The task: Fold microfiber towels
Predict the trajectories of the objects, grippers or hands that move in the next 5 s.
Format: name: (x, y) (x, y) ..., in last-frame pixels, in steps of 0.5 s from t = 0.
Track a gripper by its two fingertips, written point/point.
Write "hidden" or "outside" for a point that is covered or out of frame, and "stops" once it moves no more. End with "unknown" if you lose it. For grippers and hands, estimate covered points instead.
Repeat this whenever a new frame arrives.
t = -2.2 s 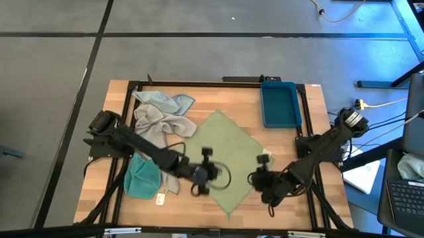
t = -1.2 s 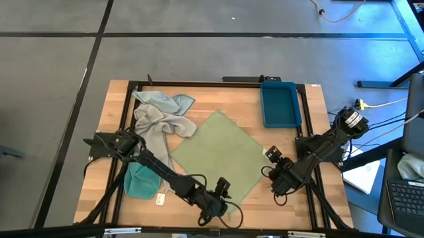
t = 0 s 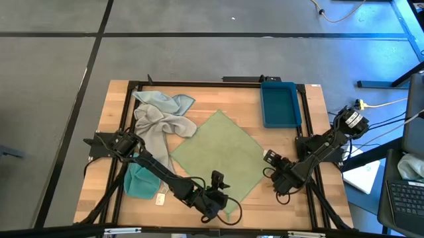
robot's left gripper: (229, 186)/(228, 195) (226, 188)/(225, 196) (224, 187)/(224, 196) (223, 187)/(224, 196) (223, 186)/(223, 195) (224, 187)/(225, 196) (234, 180)/(237, 189) (244, 167)/(247, 176) (246, 163)/(250, 171) (247, 165)/(251, 172) (243, 165)/(246, 173)
robot's right gripper: (276, 160)/(273, 159) (281, 159)/(279, 158) (279, 162)/(273, 158) (277, 162)/(272, 161) (273, 161)/(271, 160) (265, 163)/(265, 163) (261, 152)/(261, 152) (257, 151)/(257, 150) (256, 148)/(256, 148) (255, 147)/(255, 146) (253, 143)/(253, 142)

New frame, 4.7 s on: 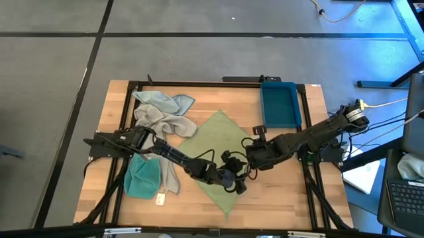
green microfiber towel: (219, 159) (219, 159) (217, 157) (216, 156) (216, 155) (215, 155) (212, 151) (209, 148) stops
robot's left gripper: (247, 164)/(251, 172) (242, 168)/(245, 176) (230, 178)/(232, 186) (223, 192)/(225, 201) (219, 194)/(222, 202) (217, 195)/(217, 195) (198, 173)/(198, 173) (186, 160)/(186, 160) (181, 155)/(181, 155) (181, 153)/(182, 154) (177, 147)/(180, 149)
robot's right gripper: (253, 144)/(253, 144) (254, 143)/(254, 142) (256, 142)/(256, 142) (256, 142)/(256, 142) (256, 142)/(256, 142) (256, 142)/(256, 141) (245, 137)/(245, 136) (233, 122)/(233, 121) stops

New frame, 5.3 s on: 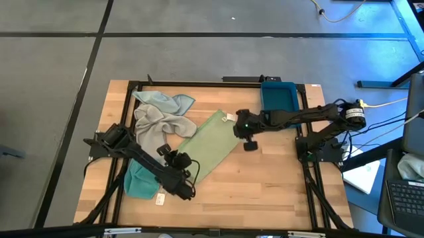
robot's left gripper: (177, 150)/(179, 152) (196, 164)/(197, 167) (207, 163)/(209, 166) (204, 172)/(205, 175) (200, 171)/(201, 175) (197, 172)/(199, 176) (201, 179)/(202, 182) (222, 179)/(223, 183) (202, 182)/(202, 185) (206, 181)/(205, 185) (214, 185)/(212, 188)
robot's right gripper: (236, 134)/(236, 132) (247, 159)/(246, 158) (251, 182)/(250, 180) (252, 185)/(251, 183) (252, 185)/(251, 183) (252, 185)/(251, 183) (248, 186)/(246, 185) (249, 201)/(248, 200) (255, 201)/(253, 199) (256, 210)/(255, 208) (260, 213)/(259, 211)

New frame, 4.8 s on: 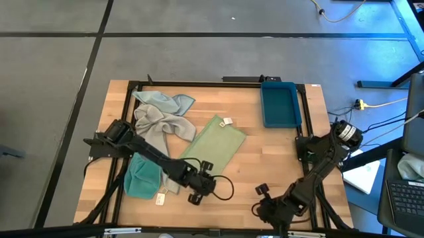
green microfiber towel: (209, 153) (209, 153) (209, 153) (214, 157) (218, 162) (220, 164) stops
robot's left gripper: (212, 184)/(210, 187) (215, 180)/(214, 184) (205, 179)/(203, 182) (215, 187)/(214, 190) (234, 192)/(233, 195) (236, 184)/(235, 187) (229, 180)/(229, 184) (221, 178)/(221, 181) (215, 178)/(215, 182) (211, 186)/(211, 190) (203, 198)/(201, 201)
robot's right gripper: (259, 212)/(258, 210) (262, 213)/(261, 211) (261, 213)/(260, 211) (259, 211)/(258, 209) (250, 212)/(249, 209) (243, 203)/(240, 200) (238, 197)/(235, 194) (238, 201)/(234, 198) stops

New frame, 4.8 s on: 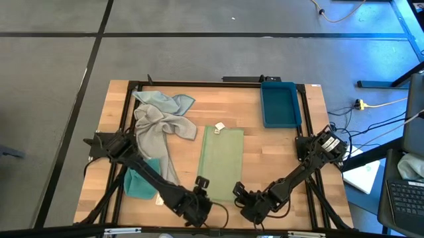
green microfiber towel: (221, 164) (221, 166) (221, 165) (221, 164) (221, 163) (221, 163) (221, 163) (222, 169) (223, 171) stops
robot's left gripper: (207, 195)/(206, 199) (203, 198)/(201, 202) (209, 199)/(207, 202) (214, 194)/(213, 198) (211, 196)/(211, 200) (209, 196)/(209, 200) (207, 196)/(207, 197) (211, 202)/(211, 202) (216, 217)/(216, 217) (219, 187)/(219, 187) (219, 167)/(219, 167)
robot's right gripper: (236, 200)/(236, 200) (236, 202)/(236, 201) (231, 195)/(230, 194) (224, 184)/(224, 183) (223, 180)/(223, 179) (224, 177)/(224, 177) (227, 177)/(227, 176) (233, 188)/(233, 187) (249, 217)/(249, 216) (244, 189)/(244, 188) (242, 164)/(242, 164)

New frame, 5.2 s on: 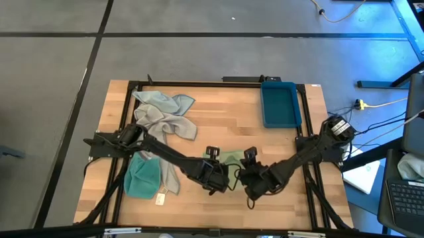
green microfiber towel: (224, 170) (222, 168) (222, 166) (224, 163) (225, 161) stops
robot's left gripper: (218, 163)/(218, 163) (211, 156)/(211, 156) (213, 152)/(213, 152) (216, 147)/(216, 147) (218, 141)/(218, 143) (220, 139)/(220, 141) (219, 138)/(220, 144) (212, 135)/(214, 142) (207, 139)/(209, 146) stops
robot's right gripper: (241, 160)/(241, 160) (239, 154)/(239, 154) (239, 151)/(239, 151) (243, 147)/(243, 146) (244, 147)/(244, 142) (245, 151)/(246, 145) (246, 163)/(246, 157) (246, 155)/(246, 149) (243, 147)/(242, 141) (244, 149)/(244, 144) (245, 148)/(245, 146)

